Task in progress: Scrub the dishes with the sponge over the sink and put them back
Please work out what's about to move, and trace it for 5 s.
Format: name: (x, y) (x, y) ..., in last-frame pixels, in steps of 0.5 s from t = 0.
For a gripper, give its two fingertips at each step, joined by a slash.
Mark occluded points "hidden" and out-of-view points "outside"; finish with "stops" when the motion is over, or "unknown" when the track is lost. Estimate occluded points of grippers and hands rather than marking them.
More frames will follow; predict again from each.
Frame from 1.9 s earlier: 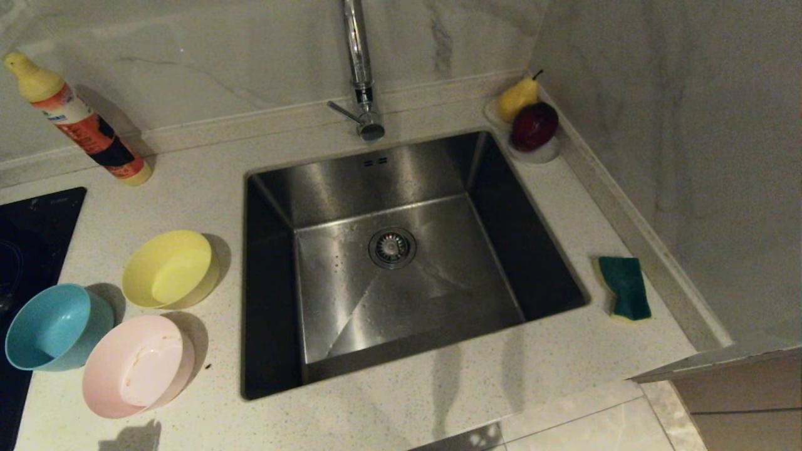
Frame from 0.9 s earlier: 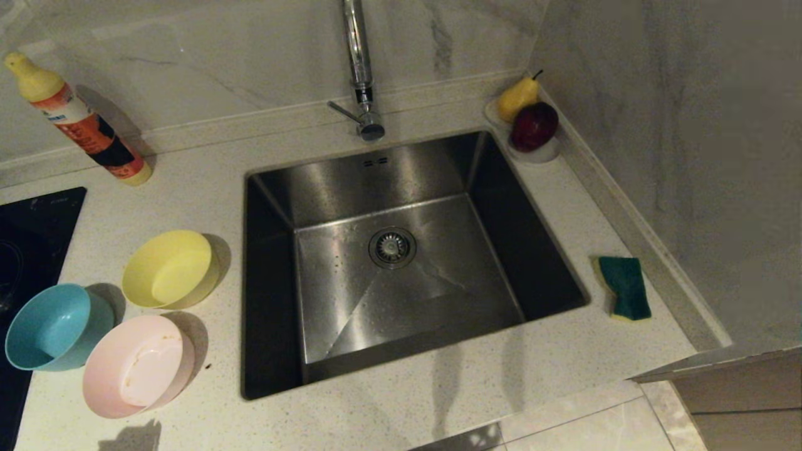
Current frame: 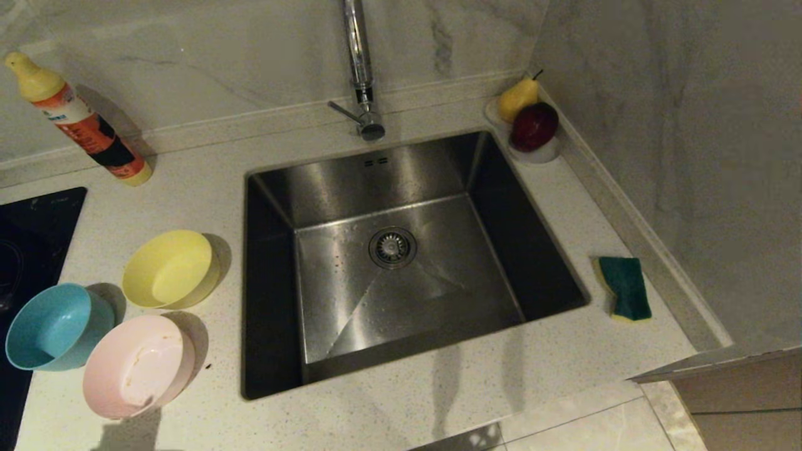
robot's left gripper: outside outside outside (16, 158)/(18, 158) (22, 174)/(59, 163) (17, 176)/(85, 155) (22, 177)/(94, 150) (46, 168)/(115, 143) (63, 169)/(127, 144) (73, 167)/(134, 143) (76, 159)/(136, 135)

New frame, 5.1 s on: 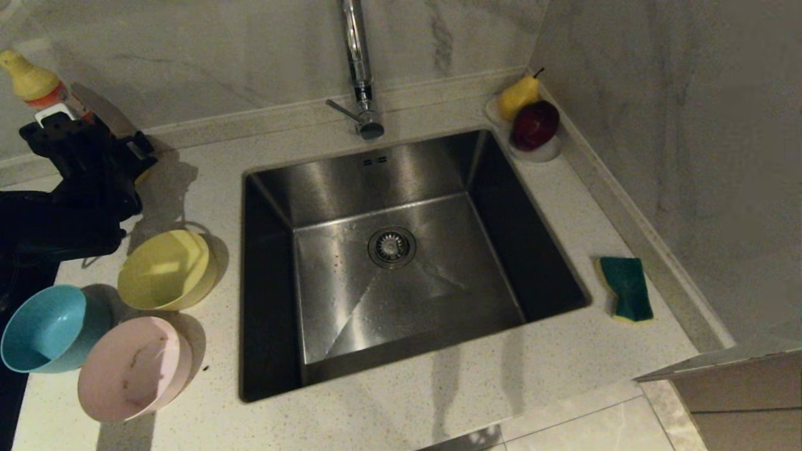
yellow and orange dish soap bottle: (81, 123) (77, 120) (84, 118) (88, 116) (86, 111) (61, 82) (31, 52) (9, 30) hidden hidden hidden
robot's left gripper: (77, 159)/(137, 135) (81, 154)/(139, 130) (89, 155)/(145, 132) (106, 149)/(134, 138) (106, 147)/(134, 136) (82, 121)/(112, 109) (49, 84)/(83, 71) outside outside outside outside

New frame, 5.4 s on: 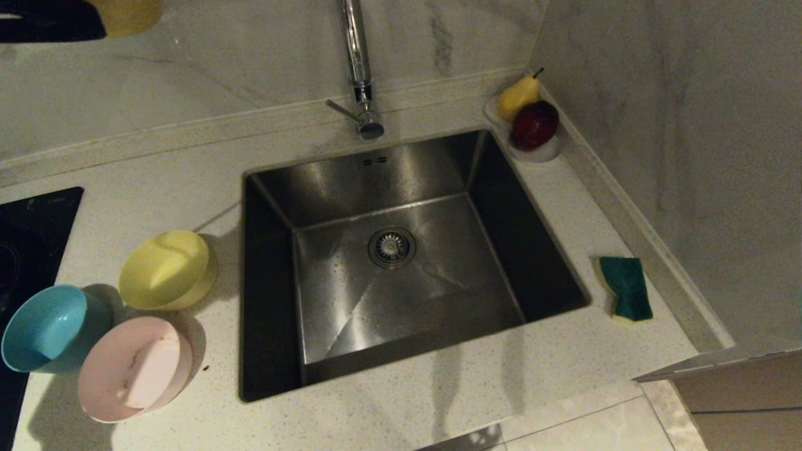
yellow and orange dish soap bottle: (110, 3) (217, 2) (357, 17) hidden hidden (656, 232) (640, 278) (621, 311) (598, 321) (577, 329) (572, 329)
robot's left gripper: outside outside outside (536, 48)/(590, 109) (562, 179)/(594, 228) (551, 239)/(572, 281) (541, 269)/(557, 307) (520, 293)/(530, 328) (510, 298)/(517, 332) (504, 301)/(509, 334) (503, 301)/(505, 333)

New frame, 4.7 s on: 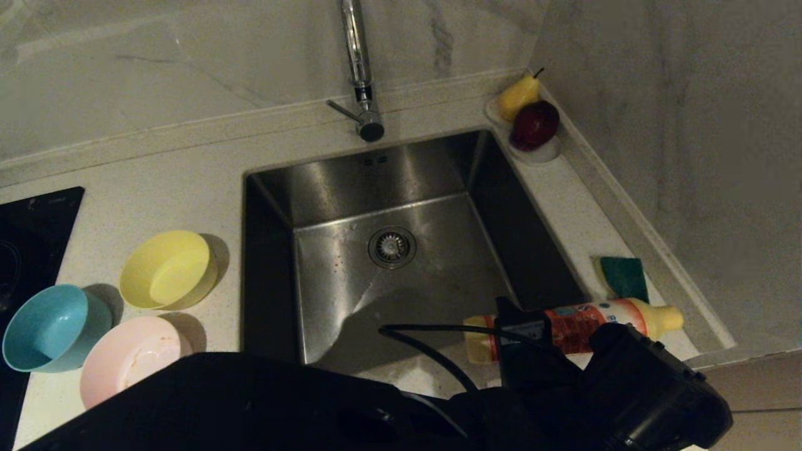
yellow and orange dish soap bottle: (573, 330) (569, 328) (559, 326) (554, 322) (550, 314) (551, 303) (549, 303) (546, 299) (543, 295) (546, 295) (550, 296)
robot's left gripper: (503, 302)/(506, 334) (505, 301)/(507, 333) (497, 300)/(498, 331) (496, 297)/(495, 327) (497, 289)/(496, 319) (500, 278)/(499, 308) (501, 279)/(499, 309) (500, 278)/(499, 308) (501, 275)/(500, 304) (507, 268)/(509, 297) (515, 277)/(515, 307)

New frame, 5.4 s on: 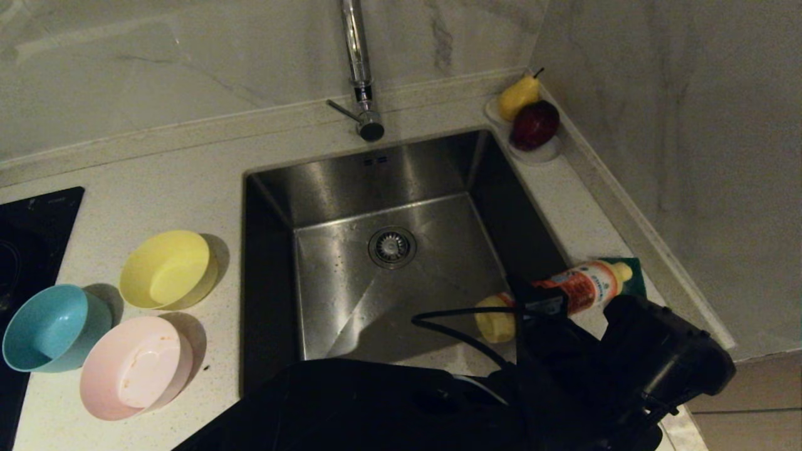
yellow and orange dish soap bottle: (553, 297) (556, 293) (559, 288) (576, 240) (588, 168) (586, 88) hidden hidden hidden hidden hidden
robot's left gripper: (512, 277)/(512, 307) (513, 274)/(514, 303) (513, 274)/(518, 302) (518, 254)/(536, 280) (526, 198)/(561, 218) (536, 82)/(593, 95) outside outside outside outside outside

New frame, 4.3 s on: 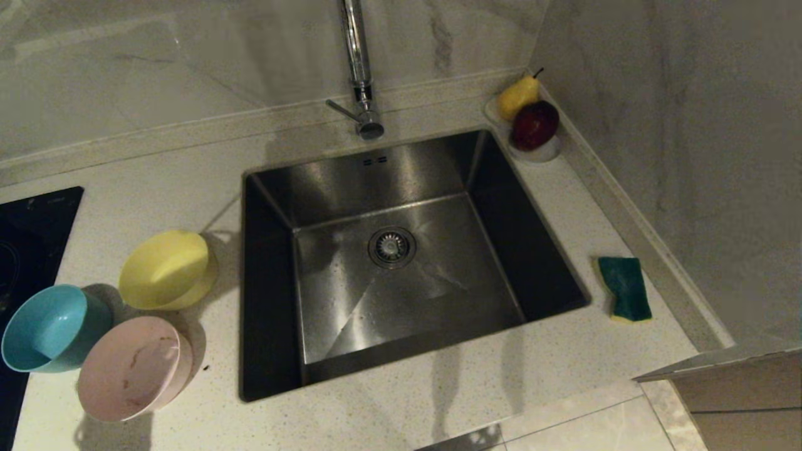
yellow and orange dish soap bottle: hidden hidden hidden (2, 75) (31, 97) (65, 117) (91, 121) (108, 119) (116, 120) (110, 113) (103, 106)
robot's left gripper: outside outside outside outside/(16, 66) (21, 136)/(65, 121) (74, 162)/(111, 149) (103, 171)/(137, 160) (110, 154)/(143, 144) (117, 153)/(149, 143) (113, 149)/(146, 138) (104, 140)/(138, 129)

